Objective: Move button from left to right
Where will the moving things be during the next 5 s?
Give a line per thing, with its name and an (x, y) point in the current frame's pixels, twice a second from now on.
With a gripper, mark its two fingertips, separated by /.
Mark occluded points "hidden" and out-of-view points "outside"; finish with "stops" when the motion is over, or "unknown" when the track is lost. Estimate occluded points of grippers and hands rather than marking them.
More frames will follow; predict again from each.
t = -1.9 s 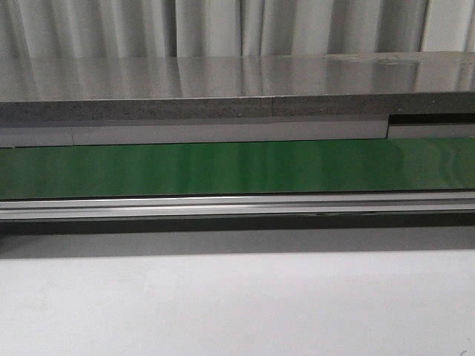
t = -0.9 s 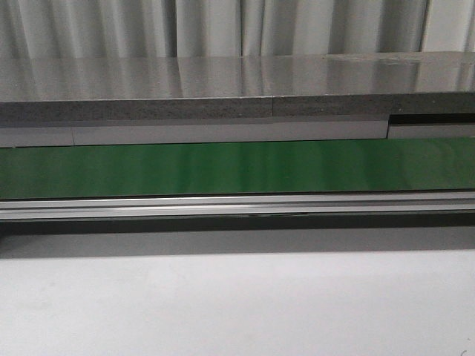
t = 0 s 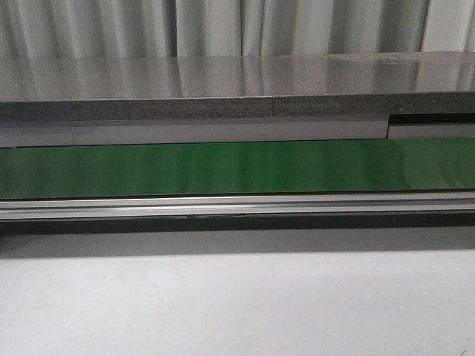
yellow push button with black body: hidden hidden hidden (3, 148) (13, 151) (35, 154) (65, 153) (96, 153) (128, 152) (156, 151) (186, 151)

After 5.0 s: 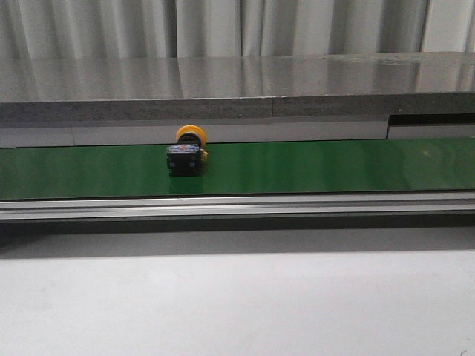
yellow push button with black body: (186, 151) (218, 150) (250, 150) (281, 149) (312, 148) (343, 147) (372, 147) (395, 146) (406, 128) (460, 94) hidden
robot's right gripper: outside outside outside outside outside (389, 82)/(449, 90) (363, 121)/(416, 125) (366, 155)/(407, 157) (376, 144)/(408, 144) (459, 100)/outside outside

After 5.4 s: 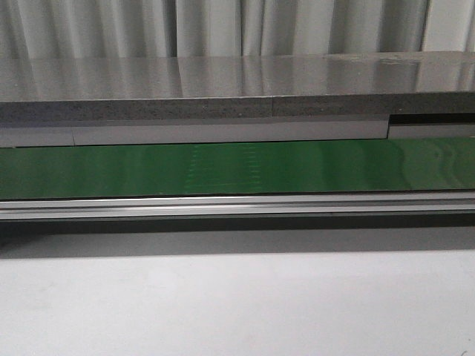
robot's right gripper: outside outside outside outside outside (463, 3)/outside outside outside outside stops

